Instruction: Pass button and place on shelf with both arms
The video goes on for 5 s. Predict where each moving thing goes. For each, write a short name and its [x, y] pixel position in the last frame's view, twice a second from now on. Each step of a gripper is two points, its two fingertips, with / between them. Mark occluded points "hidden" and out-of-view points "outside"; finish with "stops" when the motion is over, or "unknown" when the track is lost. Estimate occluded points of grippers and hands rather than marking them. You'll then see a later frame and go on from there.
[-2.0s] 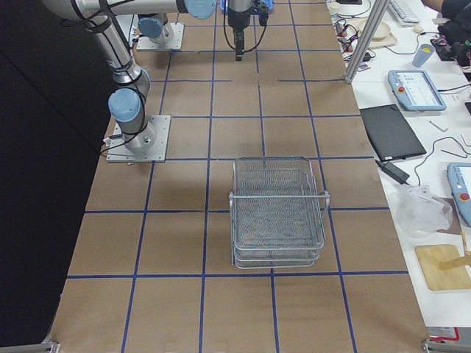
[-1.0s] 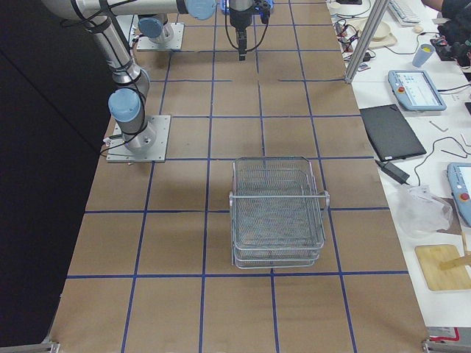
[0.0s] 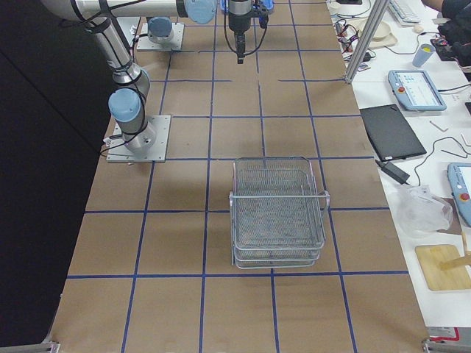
right gripper: [240, 63]/[240, 60] [239, 64]/[239, 60] [238, 65]/[238, 61] [237, 66]/[237, 62] [236, 67]/[236, 63] [237, 67]/[237, 64] [236, 65]/[234, 61] [234, 61]/[230, 57] [233, 56]/[228, 52] [238, 47]/[232, 45] [241, 43]/[235, 42]

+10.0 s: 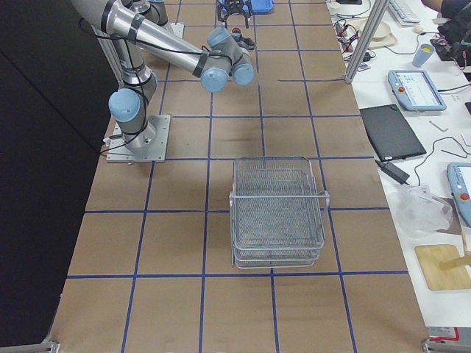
red-capped push button: [236, 34] hidden hidden [269, 119] [271, 141] [274, 163] [273, 171] [271, 172] [267, 174] [257, 179] [255, 180]
right gripper: [239, 35]/[233, 35] [241, 56]/[236, 55] [254, 87]/[250, 85] [270, 121]/[268, 118] [273, 143]/[271, 140] [276, 165]/[274, 162] [277, 175]/[275, 171] [277, 178]/[276, 173] [276, 178]/[275, 172] [272, 165]/[272, 159] [265, 135]/[265, 130]

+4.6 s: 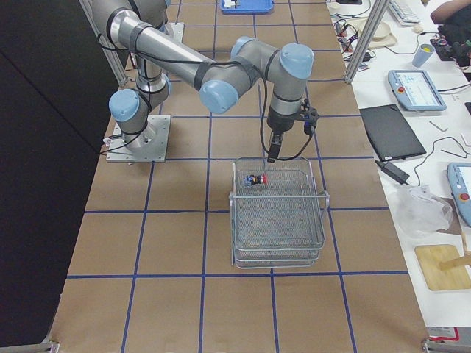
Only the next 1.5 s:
right gripper: [271, 162]/[271, 157] [263, 128]/[263, 123] [255, 94]/[255, 90] [247, 60]/[247, 56]

